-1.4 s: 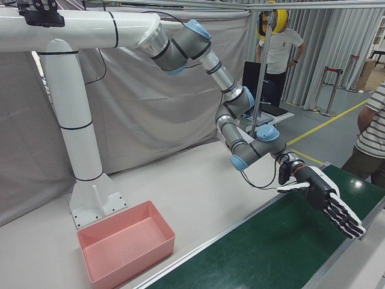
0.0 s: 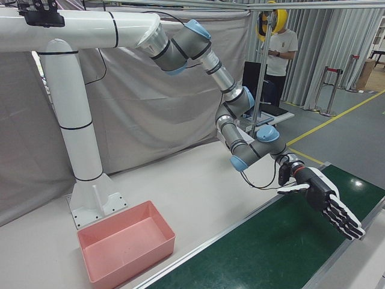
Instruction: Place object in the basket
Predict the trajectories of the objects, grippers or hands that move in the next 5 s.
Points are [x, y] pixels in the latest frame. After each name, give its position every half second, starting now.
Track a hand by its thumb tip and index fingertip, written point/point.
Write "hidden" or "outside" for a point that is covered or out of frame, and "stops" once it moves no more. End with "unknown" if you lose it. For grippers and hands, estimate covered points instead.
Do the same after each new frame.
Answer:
yellow-capped drink bottle: hidden hidden hidden hidden hidden hidden [179, 283] [200, 273] [220, 263] [239, 253] [247, 241]
five-fingered robot hand: [278, 192]/[364, 233] [278, 192]/[364, 233] [278, 193]/[364, 234] [279, 193]/[364, 234] [278, 194]/[364, 236] [275, 199]/[363, 241] [271, 203]/[360, 247] [255, 210]/[338, 263] [239, 217]/[316, 278] [225, 222]/[296, 288] [219, 222]/[280, 279]

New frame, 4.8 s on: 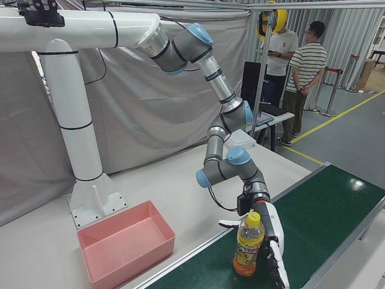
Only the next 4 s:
yellow-capped drink bottle: [248, 245] [243, 235] [238, 224] [221, 215] [174, 210] [130, 205] [125, 205] [120, 204] [116, 204]
five-fingered robot hand: [219, 223]/[288, 288] [219, 220]/[266, 263] [218, 217]/[245, 239] [206, 212]/[215, 220] [166, 201]/[165, 219] [128, 191]/[117, 217] [121, 188]/[109, 224] [115, 184]/[101, 231] [110, 182]/[96, 235]

